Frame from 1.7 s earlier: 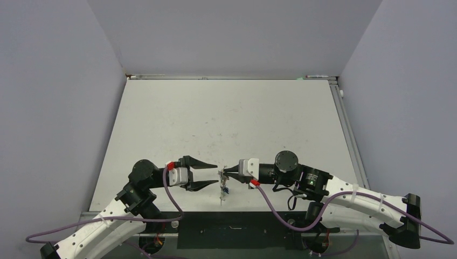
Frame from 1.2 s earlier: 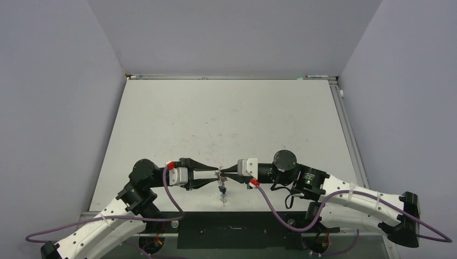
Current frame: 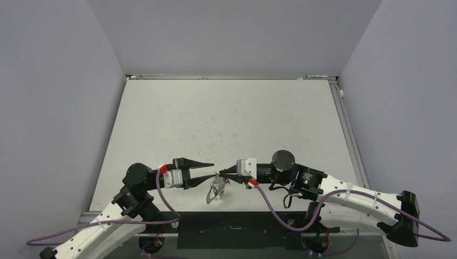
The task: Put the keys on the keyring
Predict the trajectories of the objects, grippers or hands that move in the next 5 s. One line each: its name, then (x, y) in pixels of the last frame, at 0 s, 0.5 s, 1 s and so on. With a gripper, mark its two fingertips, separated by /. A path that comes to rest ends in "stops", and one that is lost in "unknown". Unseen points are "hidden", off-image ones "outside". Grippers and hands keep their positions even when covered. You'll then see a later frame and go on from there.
robot's right gripper: (219, 175)/(219, 172) (219, 174)/(219, 172) (217, 174)/(217, 171) (216, 179)/(217, 160) (216, 175)/(217, 158) (219, 174)/(219, 163) stops

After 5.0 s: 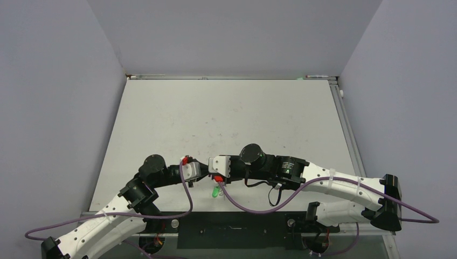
robot's left gripper: (217, 168)/(217, 170) (216, 168)/(216, 170) (212, 159)/(215, 170) (215, 164)/(216, 170) stops

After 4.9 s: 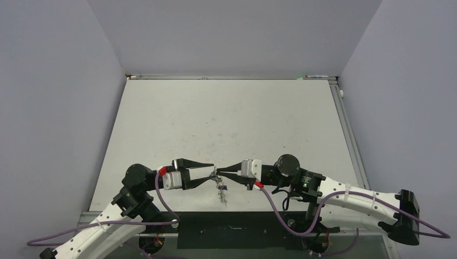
robot's left gripper: (214, 165)/(215, 175) (214, 168)/(215, 174) (212, 159)/(215, 172) (216, 163)/(218, 177) (219, 169)/(220, 176) (219, 170)/(220, 176) (218, 169)/(218, 171) (215, 165)/(216, 167) (215, 165)/(215, 167) (213, 164)/(214, 166) (211, 158)/(212, 160)
robot's right gripper: (216, 172)/(217, 169) (216, 173)/(216, 170) (223, 168)/(223, 165) (224, 168)/(224, 165) (222, 166)/(222, 164) (219, 167)/(219, 164) (219, 167)/(219, 164) (222, 168)/(222, 165) (223, 168)/(223, 165) (220, 179)/(225, 153) (220, 178)/(226, 151)

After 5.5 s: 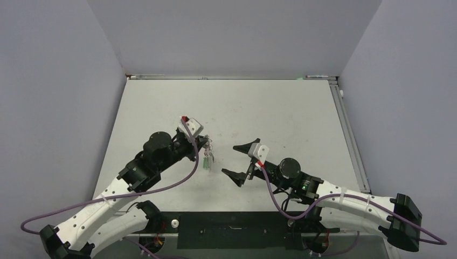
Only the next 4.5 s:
metal keyring plate with tagged keys: (208, 154) (217, 144) (226, 134) (234, 152) (243, 171) (248, 184) (246, 183) stops
robot's left gripper: (206, 138)/(207, 139) (204, 132)/(205, 133) (218, 120)/(219, 121) (247, 102)/(248, 103) (227, 167)/(227, 169) (219, 172)/(219, 174) (211, 162)/(212, 170) (196, 133)/(212, 151) (173, 124)/(198, 128) (156, 118)/(183, 118)
robot's right gripper: (222, 169)/(233, 147) (222, 169)/(234, 149) (231, 157)/(247, 141) (274, 133)/(294, 128) (269, 140)/(289, 135) (267, 140)/(287, 135) (264, 143)/(284, 137) (259, 144)/(280, 138) (251, 145)/(273, 139) (236, 148)/(257, 140)

